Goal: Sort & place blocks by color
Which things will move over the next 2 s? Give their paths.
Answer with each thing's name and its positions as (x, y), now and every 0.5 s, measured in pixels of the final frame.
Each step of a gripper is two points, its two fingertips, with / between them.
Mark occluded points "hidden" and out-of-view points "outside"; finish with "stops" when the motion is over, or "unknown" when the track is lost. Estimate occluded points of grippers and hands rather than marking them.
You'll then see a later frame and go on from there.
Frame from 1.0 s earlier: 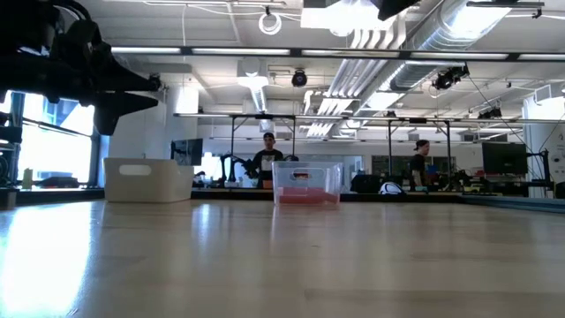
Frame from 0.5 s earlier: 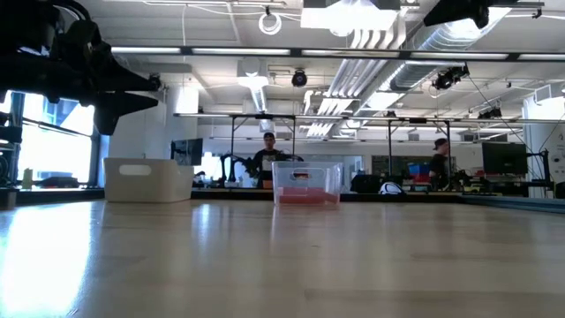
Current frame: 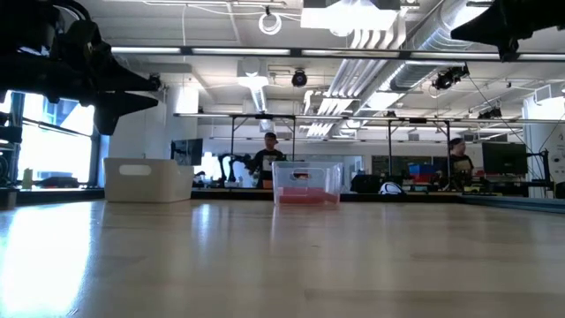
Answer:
robot's right gripper: (448, 35)/(448, 35) (434, 90)/(434, 90) (427, 111)/(427, 111) (427, 117)/(427, 117) (427, 117)/(427, 117)

